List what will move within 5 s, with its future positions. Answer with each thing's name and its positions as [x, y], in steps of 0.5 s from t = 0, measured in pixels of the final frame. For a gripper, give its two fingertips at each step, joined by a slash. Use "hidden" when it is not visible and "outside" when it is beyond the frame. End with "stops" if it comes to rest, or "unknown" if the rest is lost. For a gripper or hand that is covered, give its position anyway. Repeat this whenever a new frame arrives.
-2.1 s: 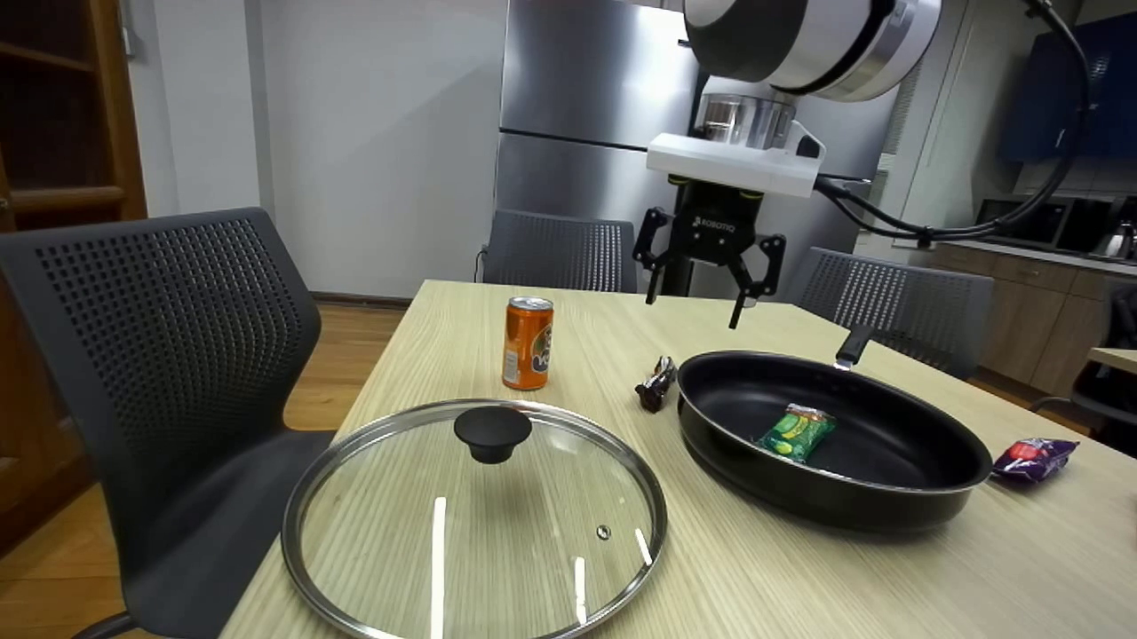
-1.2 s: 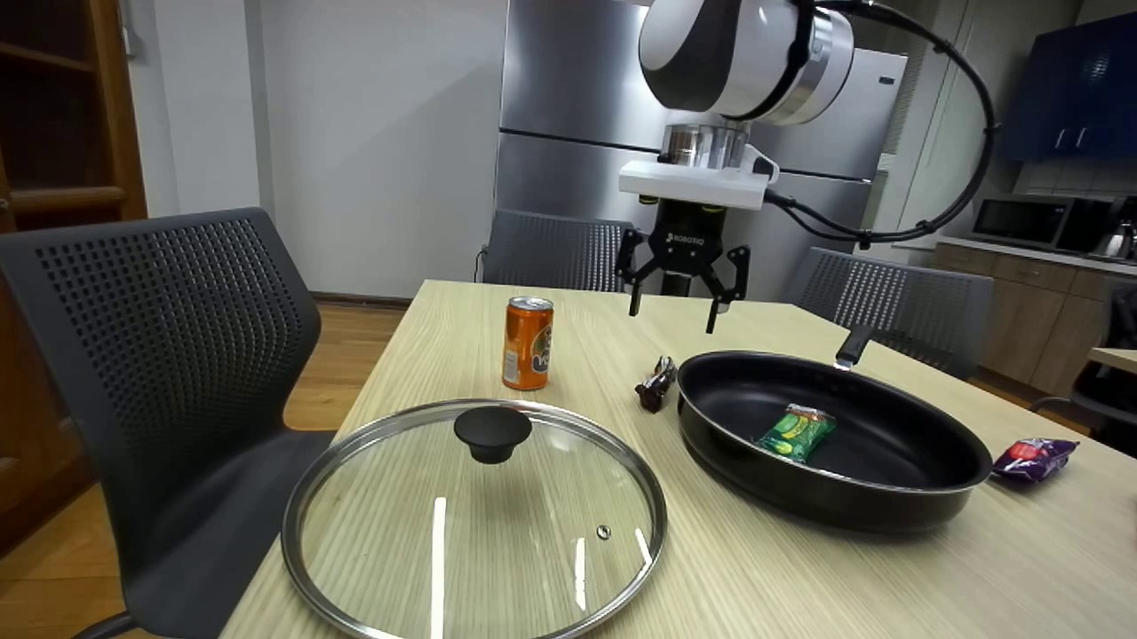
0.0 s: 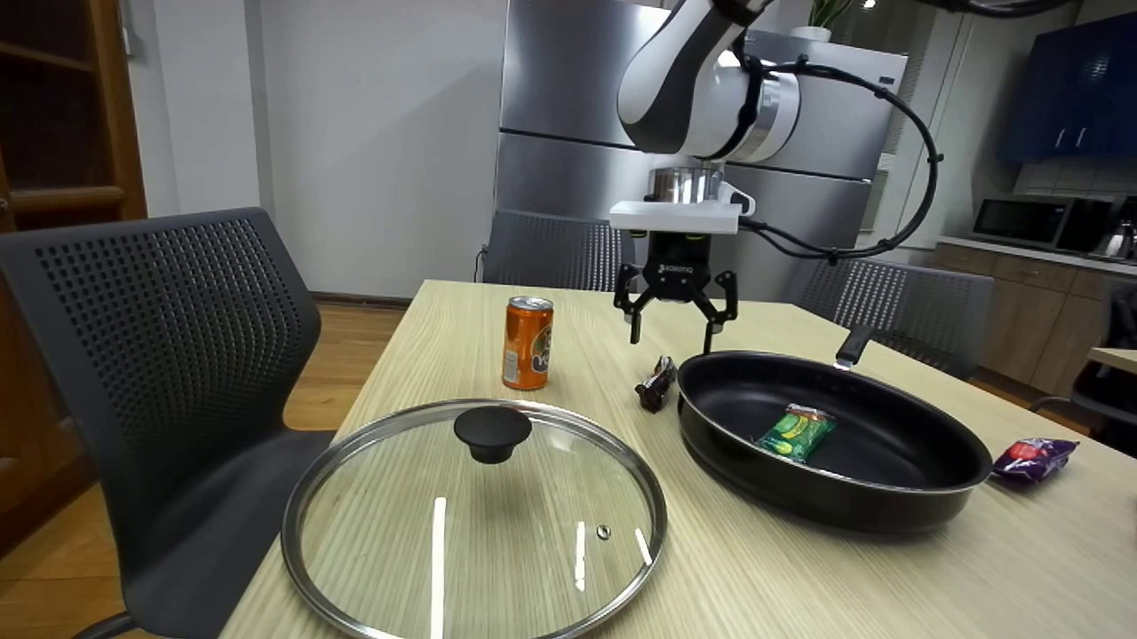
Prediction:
brown and silver candy bar: [657, 383] [657, 383] [657, 383] [657, 383] [657, 383] [654, 383] [651, 382] [647, 366] [647, 338] [664, 328] [689, 330]
gripper: [704, 354]/[637, 345] [694, 352]/[628, 344] [691, 364]/[626, 357] [690, 373]/[626, 365] [690, 378]/[627, 370] [672, 379]/[635, 373] [662, 377]/[644, 375] [659, 366]/[642, 363] [655, 329]/[639, 326] [676, 320]/[660, 316] [702, 320]/[684, 315]

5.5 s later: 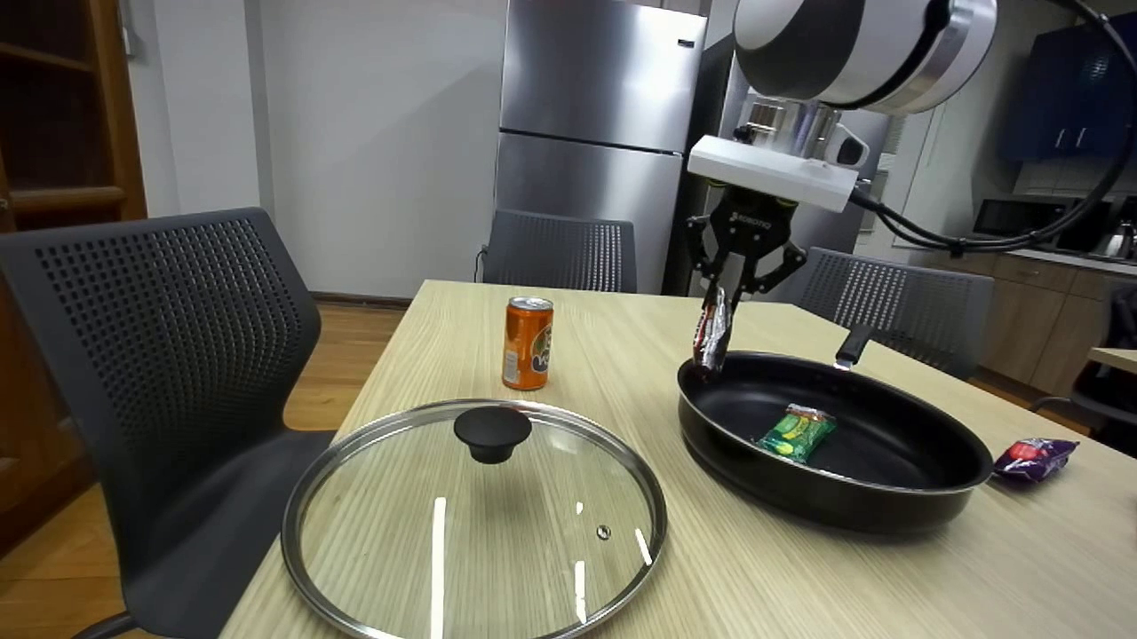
brown and silver candy bar: [712, 332] [736, 356] [757, 383] [749, 399] [741, 415] stops
gripper: [727, 316]/[707, 309] [759, 339]/[738, 332] [775, 368]/[754, 360] [761, 392]/[741, 384] [774, 402]/[732, 384] [791, 390]/[719, 360] [799, 359]/[727, 329] [836, 341]/[759, 312] [895, 329]/[813, 300] [952, 326]/[866, 297] [999, 343]/[907, 312]

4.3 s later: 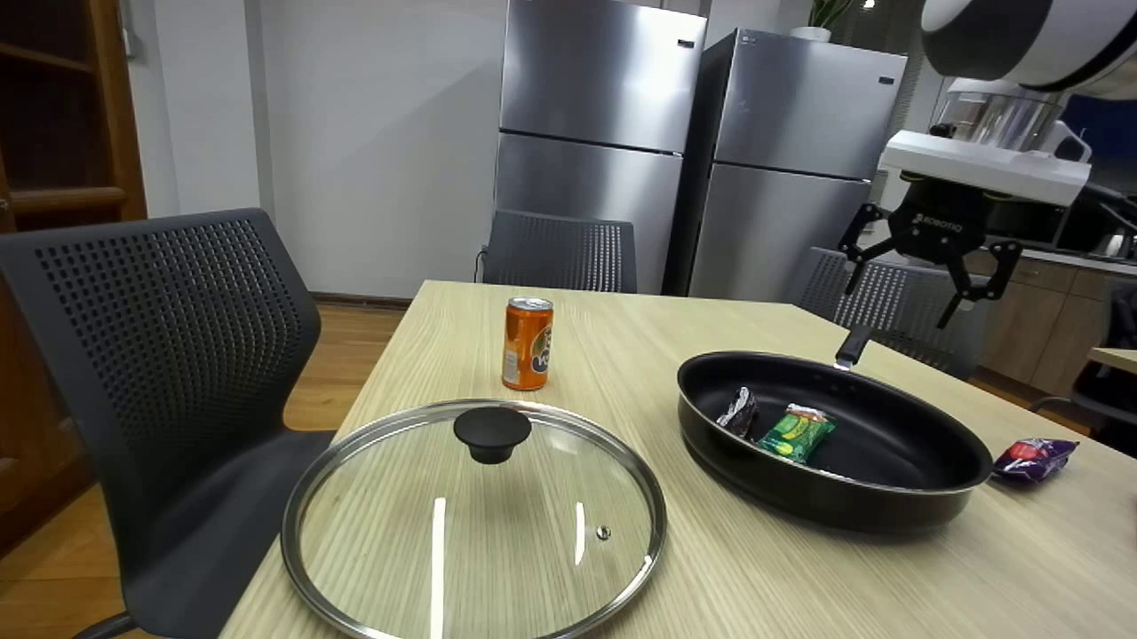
purple snack packet: [1032, 460] [1032, 460] [1032, 460] [1032, 460] [1032, 460] [1032, 460] [1032, 460] [1032, 460] [1029, 452] [1024, 425] [1019, 398]
gripper: [935, 325]/[850, 296] [984, 336]/[895, 305] [1030, 364]/[933, 330] [1069, 396]/[964, 359] [1090, 434]/[979, 395] [1113, 464]/[996, 425] [1099, 470]/[987, 432] [1087, 473]/[980, 437] [1047, 477]/[997, 460] [1026, 464]/[1007, 457] [1021, 417]/[1004, 412]

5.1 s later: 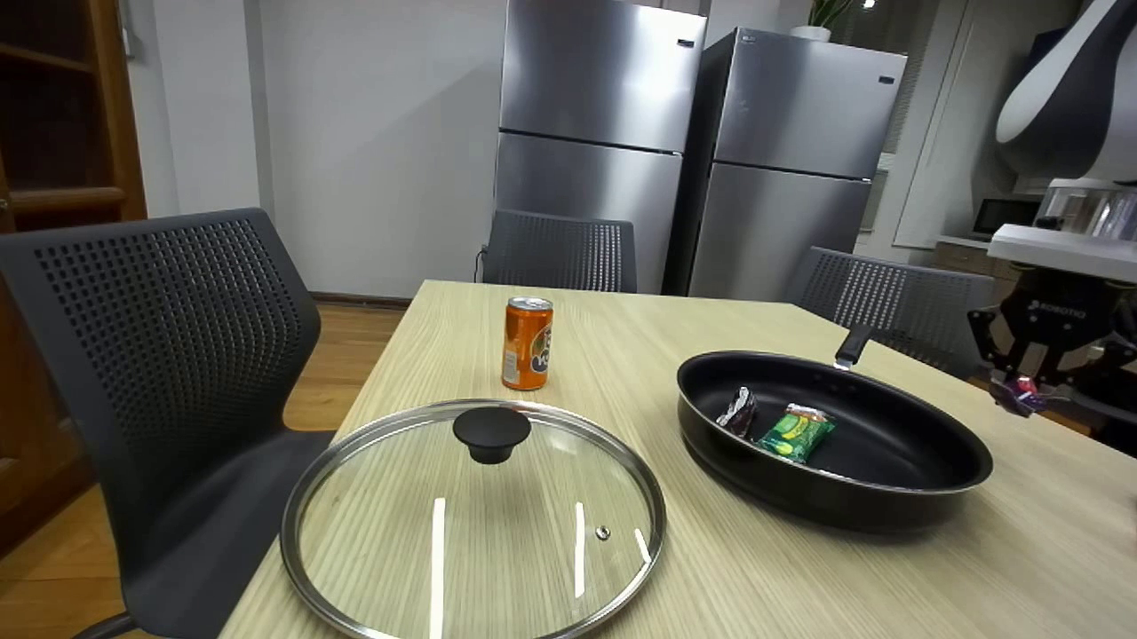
purple snack packet: [1018, 394] [999, 361] [949, 347] [899, 347] [862, 361] [841, 389] [826, 415] [826, 426] [829, 431] [837, 446] [837, 446]
gripper: [1021, 411]/[1004, 406] [999, 375]/[982, 370] [949, 357]/[933, 353] [899, 354]/[883, 350] [860, 369]/[844, 365] [838, 403]/[823, 400] [832, 433]/[816, 430] [833, 441]/[818, 438] [841, 443]/[811, 437] [890, 447]/[802, 431] [916, 417]/[816, 394]

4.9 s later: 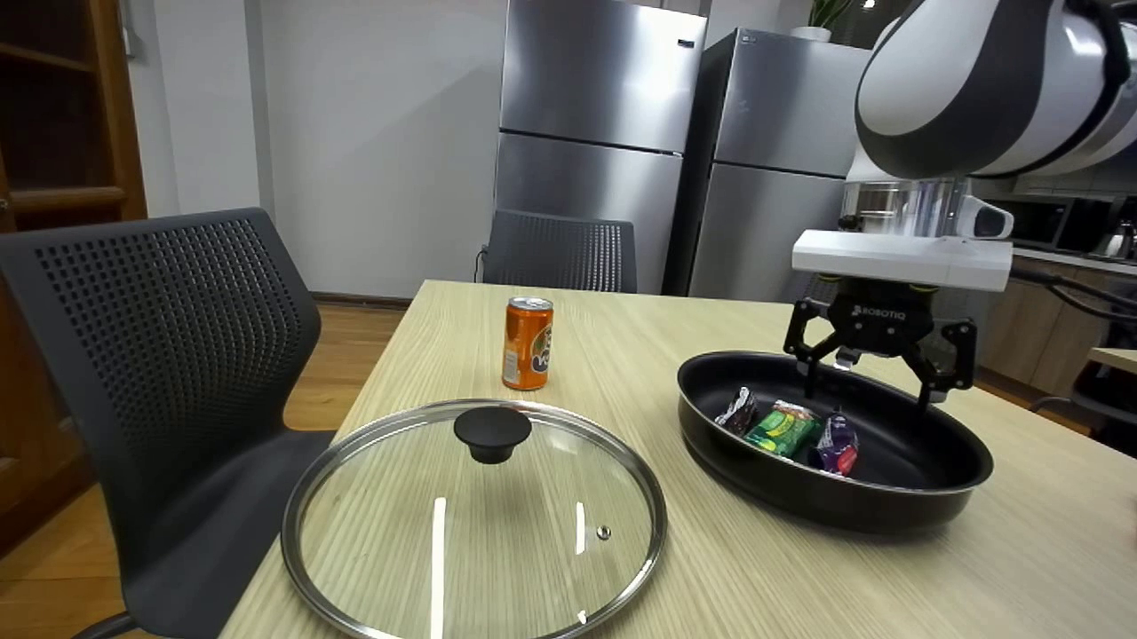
gripper: [913, 422]/[813, 400] [953, 388]/[852, 361] [1027, 384]/[919, 352] [1097, 399]/[981, 364] outside/[1023, 379] outside/[1059, 405] outside/[1060, 407] outside/[1062, 413] outside/[1086, 437] outside/[1112, 467] outside/[1121, 483]

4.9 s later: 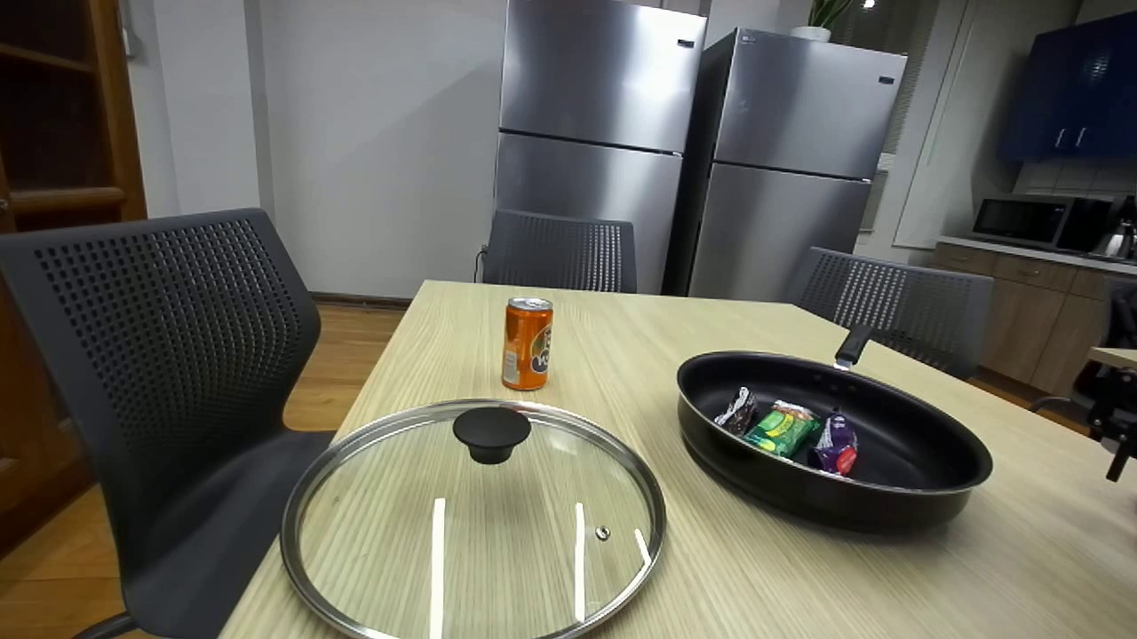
dark brown candy bar: hidden hidden hidden hidden hidden [1132, 440] [1094, 420] [1027, 403] [959, 390] [924, 392] [901, 398]
gripper: outside/[1120, 481] outside/[1112, 489] outside/[1121, 504] outside outside outside/[1132, 439] [1093, 411]/[1078, 405] [1019, 392]/[1006, 387] [955, 376]/[943, 371] [902, 387]/[890, 383] [865, 381]/[854, 377]

